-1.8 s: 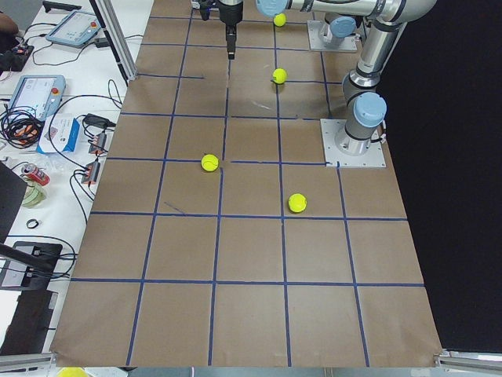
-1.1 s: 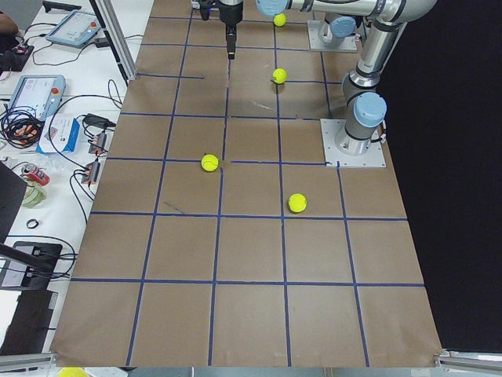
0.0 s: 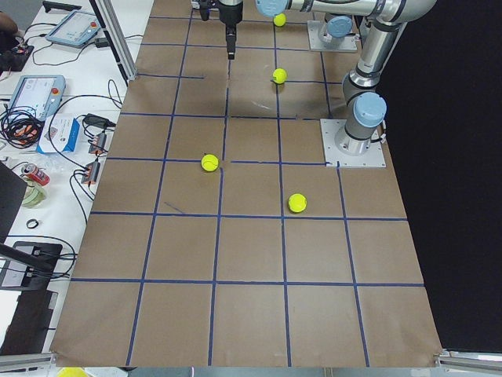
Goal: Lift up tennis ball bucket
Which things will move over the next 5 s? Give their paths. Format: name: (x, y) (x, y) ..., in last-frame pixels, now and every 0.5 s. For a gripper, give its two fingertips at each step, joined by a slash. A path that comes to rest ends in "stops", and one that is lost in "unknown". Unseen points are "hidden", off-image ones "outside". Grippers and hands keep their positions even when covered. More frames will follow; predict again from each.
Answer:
white tennis ball can: (197, 2) (197, 2) (197, 2) (197, 2) (197, 2) (197, 2) (196, 1) (196, 0) (199, 17) (203, 39) (212, 69)
robot's right gripper: outside outside outside (209, 0)/outside (210, 4)/outside (210, 7)/outside (212, 8)/(213, 2) (210, 1)/outside (205, 10)/(201, 4) (210, 43)/(201, 38) (222, 74)/(210, 71)

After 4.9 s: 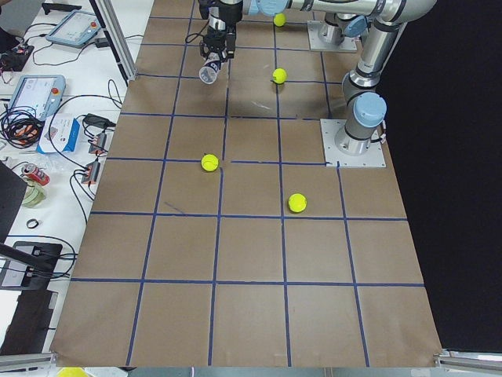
white tennis ball can: (211, 68) (217, 75) (223, 83) (227, 90) (227, 90) (227, 90) (227, 90) (227, 89) (227, 88) (227, 88) (222, 81)
robot's left gripper: (231, 58)/(231, 42) (230, 59)/(230, 43) (229, 61)/(228, 44) (227, 60)/(227, 42) (224, 75)/(223, 56) (225, 92)/(225, 72) (230, 103)/(228, 82) (232, 109)/(231, 89) (232, 104)/(230, 85) (229, 90)/(228, 83) (223, 73)/(223, 72)
robot's right gripper: (220, 70)/(208, 67) (232, 84)/(220, 83) (235, 88)/(221, 88) (237, 87)/(219, 86) (229, 59)/(211, 56) (237, 6)/(220, 1) outside outside outside outside outside

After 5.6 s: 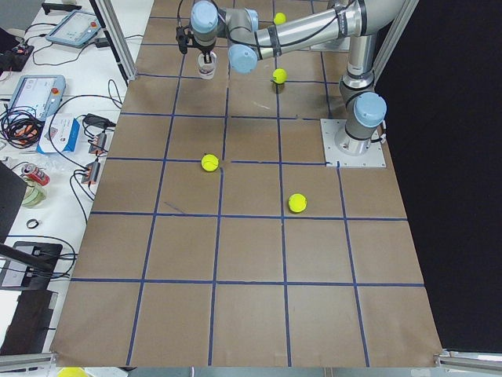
white tennis ball can: (207, 64) (200, 69) (193, 75) stops
robot's left gripper: (205, 55)/(205, 54) (194, 50)/(194, 49) (194, 57)/(195, 57) (195, 63)/(197, 60) (193, 59)/(200, 50) (205, 42)/(213, 30) (230, 59)/(234, 45) (236, 65)/(237, 49) (229, 61)/(230, 45) stops

